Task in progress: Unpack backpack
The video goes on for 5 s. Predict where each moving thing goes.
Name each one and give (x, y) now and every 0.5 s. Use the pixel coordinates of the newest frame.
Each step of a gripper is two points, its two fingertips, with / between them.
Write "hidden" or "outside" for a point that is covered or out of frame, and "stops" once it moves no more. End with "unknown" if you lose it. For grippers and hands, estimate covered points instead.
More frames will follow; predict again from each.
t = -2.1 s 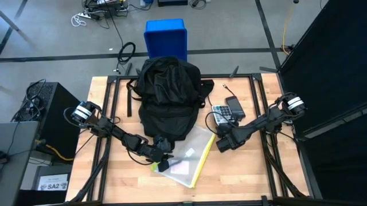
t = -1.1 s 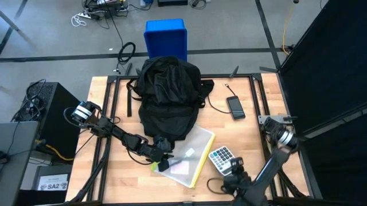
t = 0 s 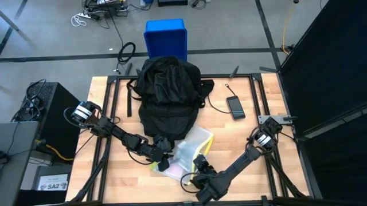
robot's left gripper: (173, 152)/(173, 155) (172, 152)/(173, 155) (172, 149)/(173, 152) (176, 153)/(177, 157) (185, 178)/(185, 182) (185, 186)/(184, 190) (184, 186)/(183, 189) (185, 183)/(185, 187) (185, 184)/(184, 188) (188, 181)/(186, 188) (190, 179)/(189, 185)
robot's right gripper: (199, 162)/(199, 162) (197, 161)/(196, 160) (203, 160)/(200, 155) (213, 162)/(212, 156) (208, 185)/(208, 178) (198, 198)/(198, 191) (206, 191)/(207, 187) (215, 184)/(215, 181) (200, 192)/(200, 188) (196, 188)/(196, 183) (195, 188)/(195, 183)

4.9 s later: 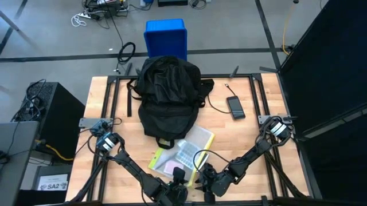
pink sticky note pad: (174, 169) (174, 169) (174, 169) (175, 169) (175, 169) (176, 169) (178, 168) (180, 167) (180, 167) stops
robot's left gripper: (190, 179)/(189, 185) (190, 180)/(190, 180) (191, 180)/(191, 180) (191, 182)/(191, 182) (191, 180)/(191, 180) (192, 180)/(192, 180) (186, 184)/(186, 184) (192, 186)/(191, 187) (195, 179)/(194, 185) (195, 180)/(195, 181) (193, 183)/(193, 183)
robot's right gripper: (195, 188)/(195, 183) (194, 188)/(194, 183) (192, 188)/(192, 183) (192, 189)/(192, 184) (192, 189)/(192, 184) (192, 187)/(192, 186) (199, 185)/(199, 185) (200, 184)/(200, 184) (199, 184)/(199, 184) (201, 187)/(201, 187) (208, 184)/(208, 184)

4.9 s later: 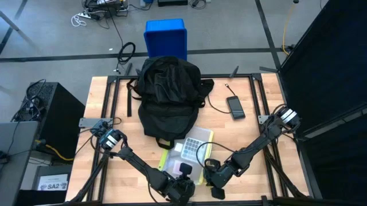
white calculator: (194, 151) (195, 152) (195, 153) (186, 154) (188, 154) stops
robot's right gripper: (208, 186)/(208, 186) (216, 175)/(216, 175) (213, 165)/(213, 165) (198, 157)/(198, 157) (207, 167)/(207, 167) (206, 182)/(206, 175) (203, 185)/(202, 175) (201, 175)/(201, 175) (208, 163)/(208, 163) stops

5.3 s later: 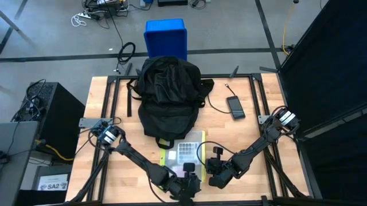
white calculator: (190, 154) (190, 154) (190, 154) (189, 154) (188, 153) (191, 158) (190, 153) (189, 156) (187, 158) (186, 159) (180, 163)
clear zip pouch with yellow trim: (182, 160) (182, 160) (182, 160) (181, 160) (181, 160) (185, 165) (181, 161) (178, 163) (175, 165) stops
pink sticky note pad: (181, 172) (181, 172) (181, 172) (180, 172) (179, 172) (179, 177) (175, 171) (170, 169) (167, 168) (166, 169) (167, 179)
robot's left gripper: (201, 182)/(201, 189) (204, 180)/(204, 187) (205, 178)/(205, 182) (203, 182)/(203, 182) (198, 184)/(198, 184) (199, 195)/(199, 195) (188, 190)/(188, 190) (177, 192)/(177, 192) (173, 190)/(173, 190) (173, 189)/(173, 189) (171, 183)/(171, 183)
robot's right gripper: (205, 164)/(205, 164) (205, 164)/(205, 164) (205, 164)/(205, 164) (207, 164)/(207, 164) (209, 163)/(209, 163) (212, 158)/(212, 158) (220, 147)/(220, 147) (226, 133)/(226, 133) (218, 147)/(219, 143) (205, 162)/(204, 154) (194, 152)/(194, 152)

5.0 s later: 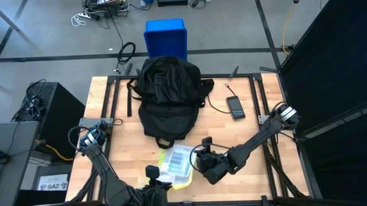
white calculator: (180, 163) (168, 119) (173, 115) (177, 111) (181, 109) (183, 108) (183, 107) (182, 106) (182, 98) (185, 101) (188, 106)
clear zip pouch with yellow trim: (174, 167) (166, 124) (168, 117) (168, 112) (167, 110) (174, 108) (173, 106) (172, 105) (171, 98) (174, 101) (177, 105)
pink sticky note pad: (167, 179) (161, 139) hidden hidden hidden hidden hidden hidden hidden hidden hidden
black backpack: (169, 99) (169, 99) (169, 99) (169, 99) (170, 99) (171, 98) (171, 98) (171, 98) (172, 96) (176, 96) (179, 97)
robot's left gripper: (171, 183)/(171, 183) (162, 150)/(162, 150) (166, 115)/(166, 115) (168, 102)/(168, 102) (172, 91)/(172, 91) (180, 90)/(180, 90) (177, 85)/(177, 85) (175, 83)/(175, 83) (166, 74)/(166, 74) (176, 77)/(176, 77) (181, 81)/(182, 85)
robot's right gripper: (194, 152)/(194, 152) (177, 103)/(177, 103) (180, 84)/(180, 84) (188, 95)/(188, 95) (192, 95)/(192, 95) (190, 77)/(192, 70) (182, 92)/(183, 83) (179, 86)/(179, 85) (187, 76)/(187, 76) (188, 82)/(188, 82) (189, 85)/(189, 85)

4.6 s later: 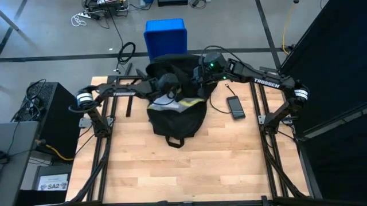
clear zip pouch with yellow trim: (175, 103) (178, 106) (176, 119) (176, 120) (176, 116) (178, 114) (178, 113) (177, 112) (175, 105) (175, 92) hidden
black backpack: (178, 96) (179, 97) (178, 98) (178, 98) (178, 97) (179, 96) (179, 96) (179, 95) (176, 90) (175, 86) (179, 85)
robot's left gripper: (179, 80)/(179, 80) (179, 79)/(181, 84) (175, 111)/(174, 118) (171, 151)/(169, 157) (172, 126)/(172, 132) (173, 129)/(172, 135) (173, 133)/(172, 139) (172, 127)/(172, 132) (171, 120)/(171, 120) (157, 88)/(157, 88) (150, 70)/(150, 70)
robot's right gripper: (188, 83)/(188, 83) (189, 85)/(189, 85) (190, 85)/(190, 85) (190, 85)/(190, 85) (190, 87)/(190, 87) (191, 88)/(191, 88) (191, 89)/(191, 89) (191, 89)/(191, 89) (190, 84)/(190, 84) (192, 58)/(192, 58) (196, 49)/(196, 49)

